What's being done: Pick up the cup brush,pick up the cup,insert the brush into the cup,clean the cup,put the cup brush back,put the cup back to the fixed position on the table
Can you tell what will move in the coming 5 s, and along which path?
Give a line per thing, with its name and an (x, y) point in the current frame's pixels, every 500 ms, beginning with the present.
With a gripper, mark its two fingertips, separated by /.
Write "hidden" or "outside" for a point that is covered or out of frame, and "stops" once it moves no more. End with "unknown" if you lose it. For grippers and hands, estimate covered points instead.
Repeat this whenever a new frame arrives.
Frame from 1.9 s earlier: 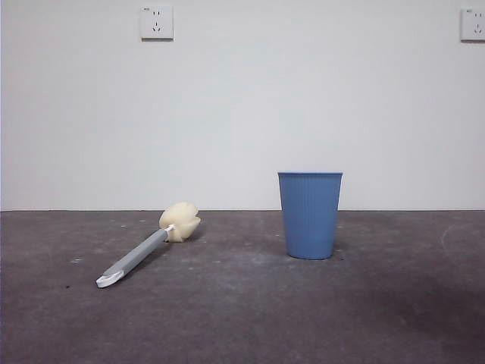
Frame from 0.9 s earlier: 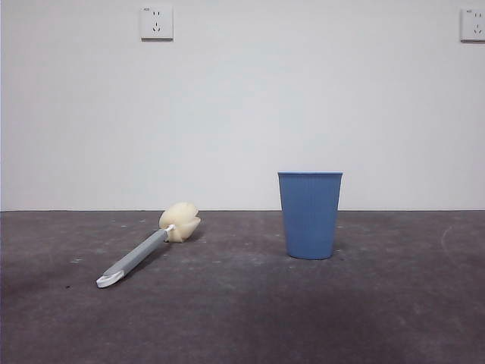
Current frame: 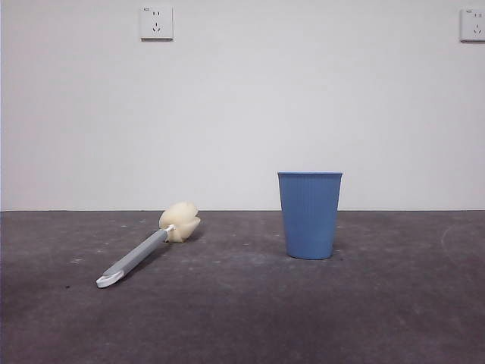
sponge cup brush with grey handle: (150, 243) (150, 243) (150, 243) (150, 243) (150, 243) (150, 243) (152, 245) (145, 131) (114, 47) (107, 36) (106, 38)
left gripper: outside outside outside (64, 181)/(130, 164) (100, 230)/(165, 230) (98, 266)/(159, 269) (114, 265)/(137, 270) (108, 147)/(123, 151) (73, 62)/(86, 65) (65, 52)/(77, 55) (63, 53)/(75, 56)
right gripper: outside outside outside outside outside outside outside (440, 0)/(462, 33) (328, 134)/(383, 160) (293, 212)/(352, 222) (281, 236)/(334, 238)

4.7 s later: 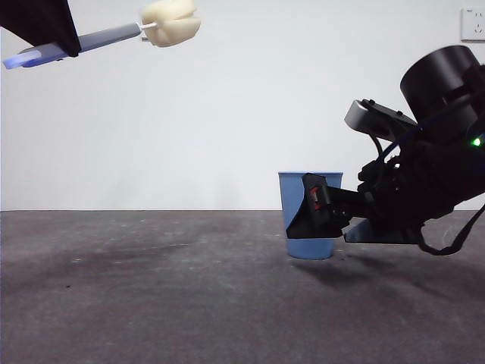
sponge cup brush with grey handle: (106, 37) (105, 38) (105, 38) (102, 41) (99, 52) (105, 95) (126, 146) (147, 187) (192, 210) (146, 218) (195, 209)
blue ribbed plastic cup: (310, 215) (310, 215) (310, 215) (308, 213) (313, 191) (364, 176) (386, 169) (356, 187) (332, 211) (343, 213) (329, 206)
left gripper: (64, 52)/(76, 55) (63, 53)/(75, 56) (63, 53)/(75, 56) (59, 56)/(70, 59) (41, 67)/(51, 69) (10, 106)/(16, 109) (1, 151)/(5, 154) (9, 188)/(11, 191) (83, 218)/(81, 223) (17, 228)/(14, 233) (91, 220)/(88, 224)
right gripper: (287, 235)/(345, 240) (277, 235)/(327, 236) (272, 219)/(320, 222) (273, 224)/(319, 225) (283, 212)/(329, 210) (360, 218)/(391, 207) (405, 224)/(416, 207) (384, 246)/(384, 223) (368, 269)/(362, 242) (376, 272)/(370, 244) (359, 268)/(355, 240)

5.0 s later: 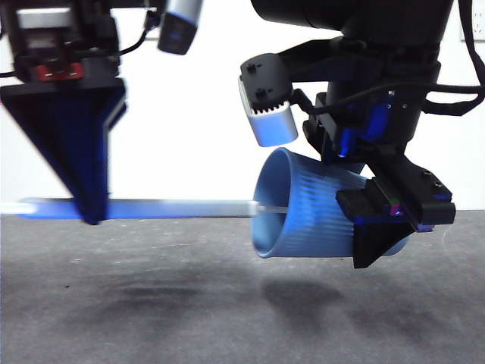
sponge cup brush with grey handle: (198, 209) (194, 211) (134, 211) (115, 181) (125, 169) (153, 214) (156, 245) (154, 251) stops
blue ribbed plastic cup: (328, 206) (323, 207) (351, 205) (366, 145) (351, 53) (344, 32) (344, 32) (321, 59) (315, 152) (312, 200) (316, 206)
left gripper: (95, 219)/(92, 224) (92, 223)/(89, 228) (15, 223)/(12, 227) (34, 197)/(40, 202) (83, 192)/(98, 194) (121, 239)/(140, 242) (123, 268)/(147, 269) (109, 216)/(164, 200) (89, 59)/(134, 28) (80, 32)/(124, 0) (74, 35)/(120, 0)
right gripper: (358, 268)/(354, 240) (356, 268)/(351, 240) (379, 264)/(377, 237) (366, 196)/(393, 178) (325, 85)/(391, 75) (309, 58)/(385, 53) (308, 57)/(385, 53) (287, 80)/(358, 82) (286, 175)/(341, 178) (285, 225)/(337, 226) (288, 233)/(343, 233)

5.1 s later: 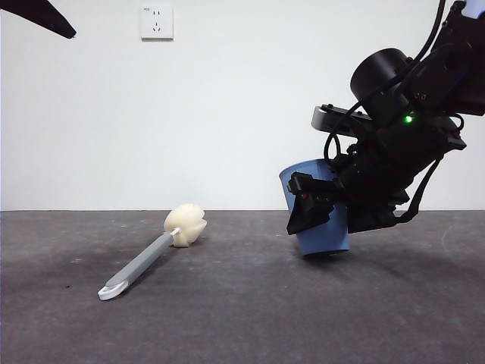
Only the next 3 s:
blue ribbed plastic cup: (316, 206) (318, 211) (328, 218) stops
left gripper: (74, 36)/(120, 0) (68, 40)/(115, 2) (68, 40)/(115, 2) (63, 39)/(95, 6) (71, 25)/(77, 21) (75, 19)/(81, 15) outside
right gripper: (289, 233)/(343, 233) (287, 257)/(346, 255) (341, 242)/(408, 244) (464, 84)/(483, 90) outside outside outside

